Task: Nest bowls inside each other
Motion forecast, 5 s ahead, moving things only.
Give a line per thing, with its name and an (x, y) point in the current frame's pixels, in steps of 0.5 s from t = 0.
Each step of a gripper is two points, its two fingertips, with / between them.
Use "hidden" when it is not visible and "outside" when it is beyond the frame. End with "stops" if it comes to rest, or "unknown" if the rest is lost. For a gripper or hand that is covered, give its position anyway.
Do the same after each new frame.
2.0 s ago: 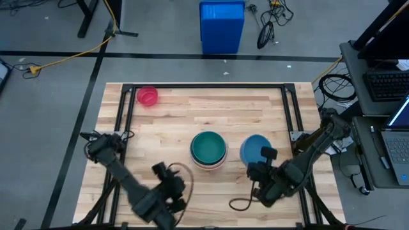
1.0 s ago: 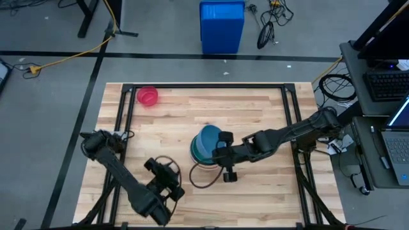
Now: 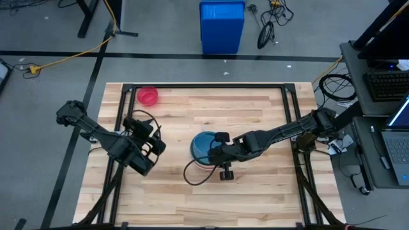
small red bowl: (147, 96) (147, 96) (147, 96) (147, 96) (147, 96) (147, 96) (147, 96) (148, 97) (149, 97) (151, 98) (152, 103)
robot's left gripper: (154, 120)/(161, 126) (151, 120)/(158, 126) (154, 109)/(159, 116) (152, 99)/(157, 106) (150, 100)/(155, 104) (152, 98)/(157, 103) (152, 99)/(154, 100) (156, 100)/(157, 100) (158, 101)/(161, 103) (160, 103)/(160, 103) (158, 108)/(158, 108)
robot's right gripper: (214, 161)/(214, 157) (229, 165)/(229, 160) (244, 171)/(245, 165) (247, 171)/(248, 166) stops

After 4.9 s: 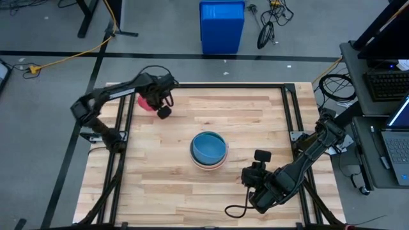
small red bowl: (148, 101) (169, 111) (188, 128) (203, 136) (204, 141) (205, 143) (205, 144) stops
robot's left gripper: (157, 107)/(157, 107) (172, 120)/(172, 120) (191, 140)/(191, 140) (205, 149)/(205, 149) (203, 154)/(203, 154) (206, 155)/(206, 155) (205, 154)/(205, 154) (206, 153)/(206, 156) (206, 148)/(207, 159) (186, 117)/(186, 118) (177, 116)/(177, 116)
robot's right gripper: (248, 173)/(248, 168) (248, 173)/(249, 168) (252, 175)/(253, 170) (252, 176)/(253, 170) (253, 178)/(254, 173) (254, 179)/(255, 174) (253, 177)/(254, 172) (253, 177)/(254, 172) (250, 175)/(251, 169) (237, 149)/(237, 149) (245, 138)/(245, 138)

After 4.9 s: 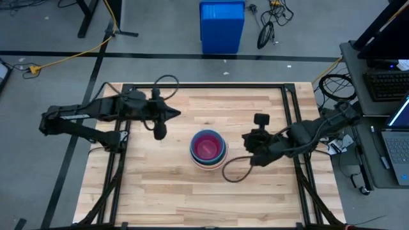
robot's left gripper: (180, 114)/(180, 114) (171, 130)/(171, 130) (169, 137)/(169, 137) (169, 138)/(169, 138) (168, 140)/(168, 140) (165, 144)/(165, 144) (161, 145)/(161, 145) stops
robot's right gripper: (244, 137)/(244, 137) (245, 144)/(245, 144) (246, 147)/(246, 147) (247, 146)/(247, 146) (247, 147)/(247, 147) (247, 148)/(247, 148) (247, 148)/(247, 148) (248, 147)/(248, 147) (251, 144)/(251, 144) (254, 140)/(254, 140) (257, 136)/(257, 136)

